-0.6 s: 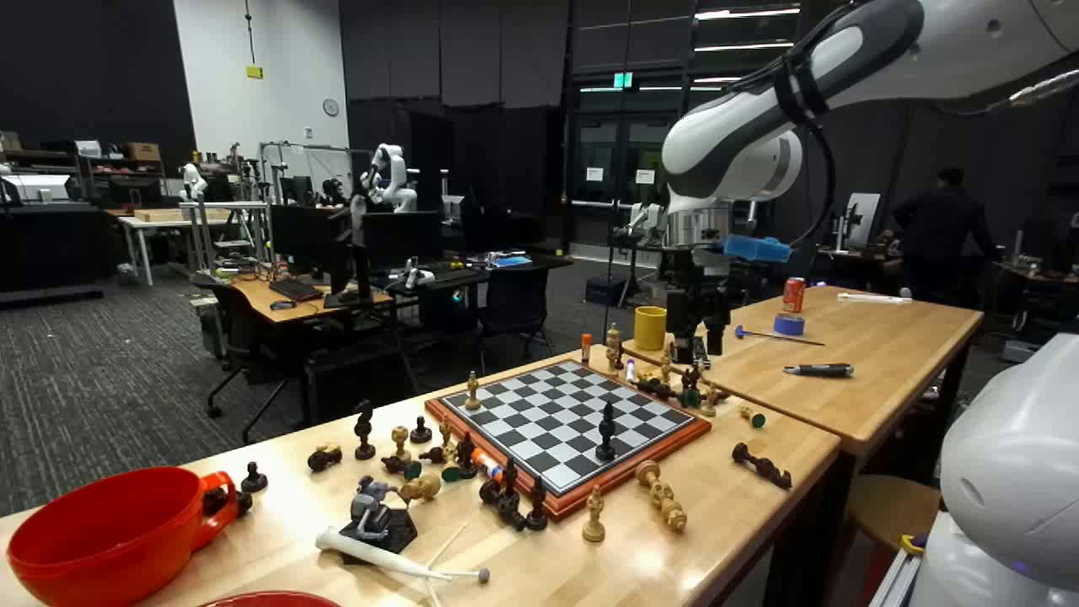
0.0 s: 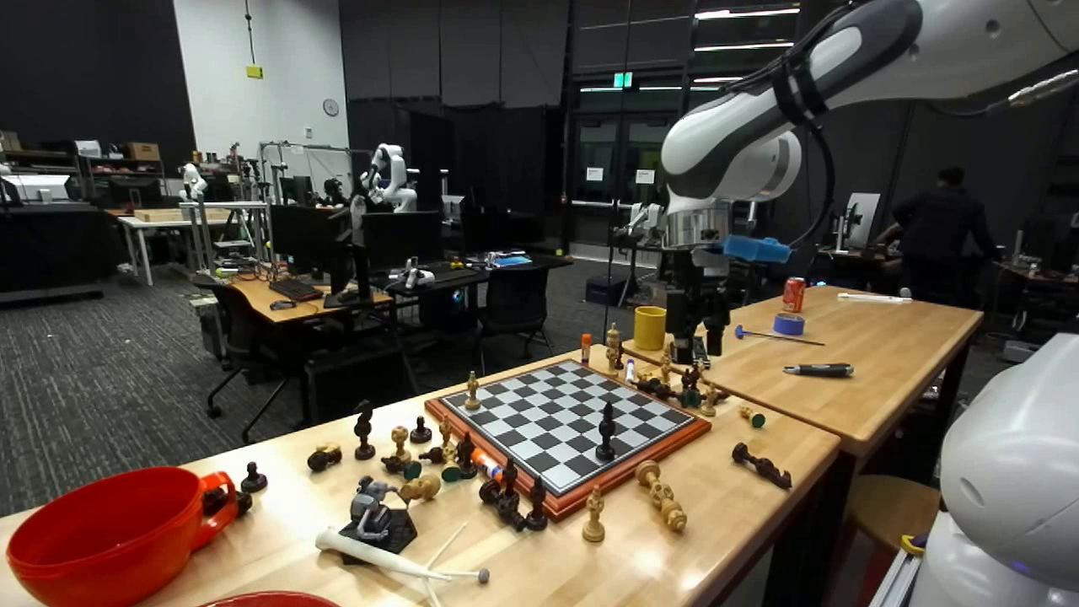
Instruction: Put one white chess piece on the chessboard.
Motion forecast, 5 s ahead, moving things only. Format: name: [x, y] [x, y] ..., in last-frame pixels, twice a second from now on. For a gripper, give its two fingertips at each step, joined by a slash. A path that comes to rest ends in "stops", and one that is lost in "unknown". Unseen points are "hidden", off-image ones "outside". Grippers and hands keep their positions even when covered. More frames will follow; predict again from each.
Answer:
light wooden chess piece: [593, 516] [593, 516] [593, 516] [593, 516] [593, 516] [593, 516] [594, 513] [594, 501] [578, 425] [574, 416] [559, 401]
gripper: [713, 357]/[686, 366] [688, 373]/[665, 391] [661, 402]/[633, 431] [632, 423]/[604, 459] [619, 443]/[592, 482] [608, 466]/[585, 507] [598, 487]/[585, 513] [592, 491]/[587, 501] [576, 419]/[571, 428] [573, 408]/[569, 417] [529, 366]/[524, 374]

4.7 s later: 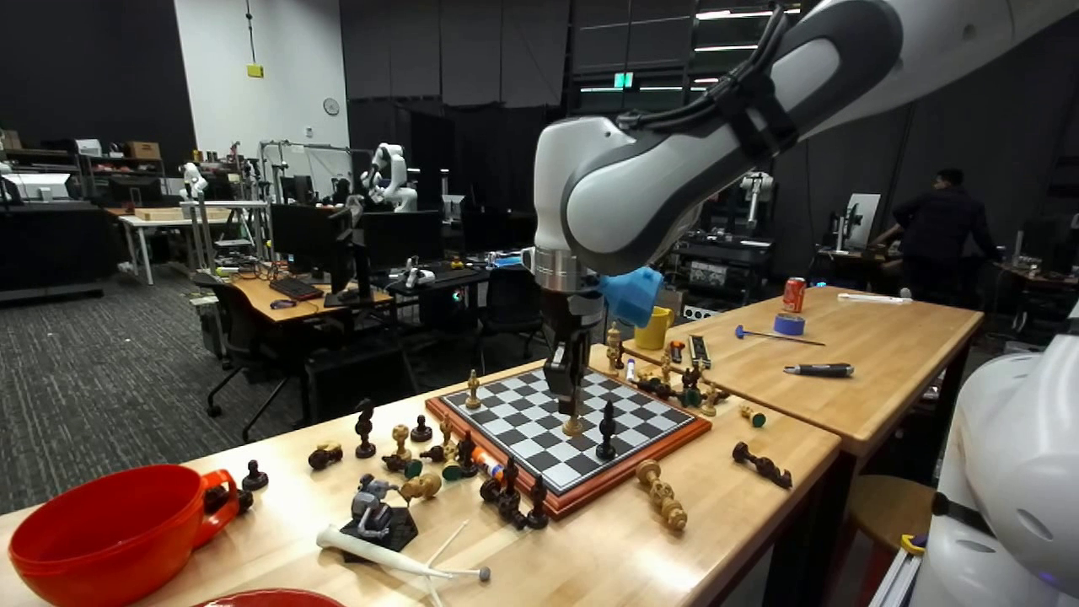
light wooden chess piece: [573, 413] [551, 395] [530, 377] [509, 361] [509, 369] [509, 374] [508, 376] stops
gripper: [571, 405]/[566, 414] [508, 353]/[503, 361] [503, 351]/[499, 357] [508, 355]/[503, 361] [508, 361]/[503, 367] [512, 371]/[506, 377] [510, 371]/[504, 376] [507, 372]/[502, 378] [509, 375]/[502, 381] [509, 343]/[490, 358] [540, 285]/[509, 295]

